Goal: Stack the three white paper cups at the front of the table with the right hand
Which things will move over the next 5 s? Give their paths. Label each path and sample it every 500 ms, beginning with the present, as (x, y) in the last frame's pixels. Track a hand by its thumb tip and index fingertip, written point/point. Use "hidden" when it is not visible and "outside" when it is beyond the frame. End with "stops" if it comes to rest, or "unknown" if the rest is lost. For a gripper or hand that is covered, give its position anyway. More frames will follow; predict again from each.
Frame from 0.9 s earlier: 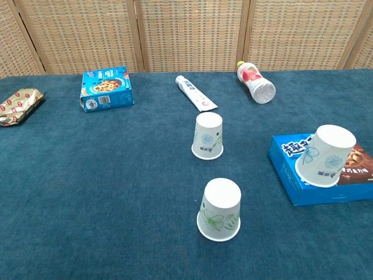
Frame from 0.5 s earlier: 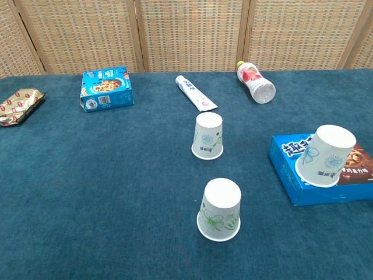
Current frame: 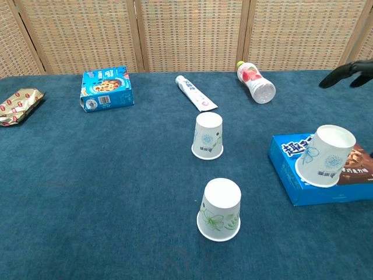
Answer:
white paper cup with blue flowers: (325, 156) (325, 156) (322, 151) (306, 142) (257, 170) (234, 172) (223, 173) (220, 192) (217, 204) stops
right robot hand: (371, 155)/(321, 86) (340, 163)/(300, 113) (333, 157)/(312, 126) (321, 150)/(293, 114) (272, 181)/(238, 144) (247, 183)/(216, 149) (235, 184)/(205, 151) (240, 196)/(186, 142) (237, 150)/(180, 72) (230, 136)/(201, 80) (223, 141)/(203, 105)

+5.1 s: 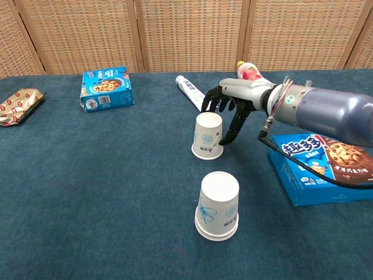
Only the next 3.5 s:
white paper cup with blue flowers: (207, 136) (207, 136) (200, 131) (209, 137) (224, 155) (229, 166) (225, 171) (219, 201)
right robot hand: (221, 143)/(203, 111) (214, 138)/(207, 114) (209, 132)/(200, 106) (225, 140)/(203, 107) (245, 160)/(214, 121) (251, 173)/(219, 132) (247, 177)/(214, 139) (260, 188)/(196, 125)

